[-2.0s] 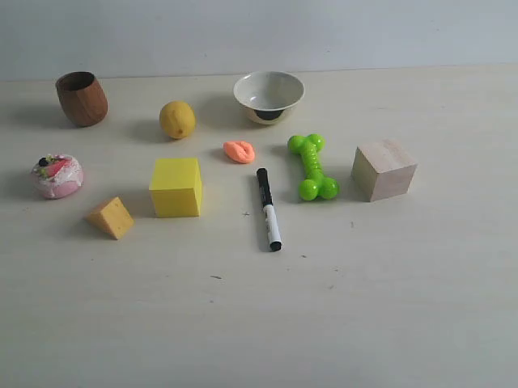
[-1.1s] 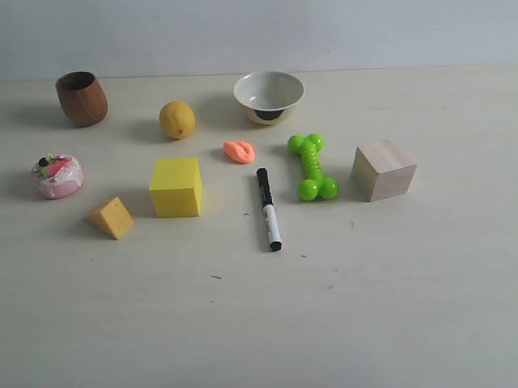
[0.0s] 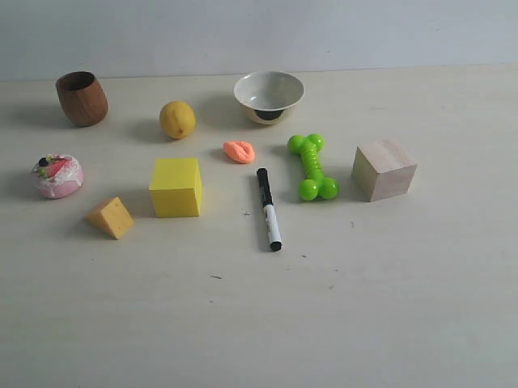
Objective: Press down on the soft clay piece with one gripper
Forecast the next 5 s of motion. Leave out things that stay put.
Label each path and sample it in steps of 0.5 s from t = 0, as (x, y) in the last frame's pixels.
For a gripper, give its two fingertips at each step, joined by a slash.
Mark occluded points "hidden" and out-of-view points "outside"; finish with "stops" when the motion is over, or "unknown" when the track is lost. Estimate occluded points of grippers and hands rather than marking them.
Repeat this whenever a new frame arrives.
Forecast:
robot's right gripper: outside outside outside outside outside (293, 50)/(293, 50) (256, 108)/(256, 108) (251, 117)/(251, 117) (233, 131)/(233, 130) (234, 140)/(235, 139) (236, 137)/(236, 137)

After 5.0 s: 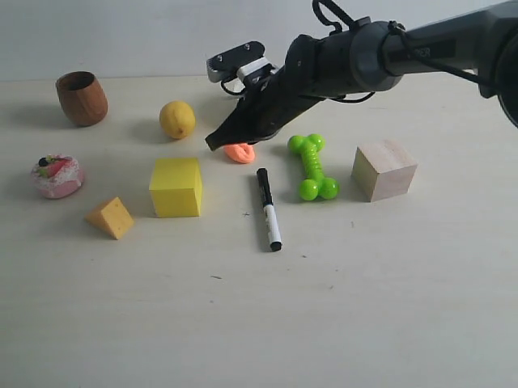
robot's right gripper: (236, 137)/(236, 137) (238, 145)/(238, 145) (239, 148)/(239, 147) (239, 150)/(239, 150) (239, 154)/(239, 154) stops

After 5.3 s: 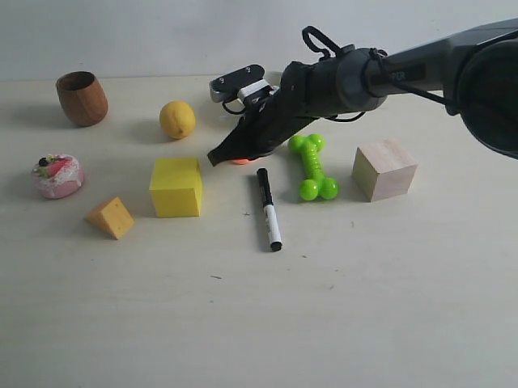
robot's right gripper: (240, 155)/(240, 155) (241, 157)/(241, 157) (241, 153)/(241, 153) (238, 137)/(238, 136) (237, 129)/(238, 129) (263, 110)/(263, 110) (298, 68)/(298, 68) (347, 60)/(347, 60) (477, 6)/(478, 5) outside outside

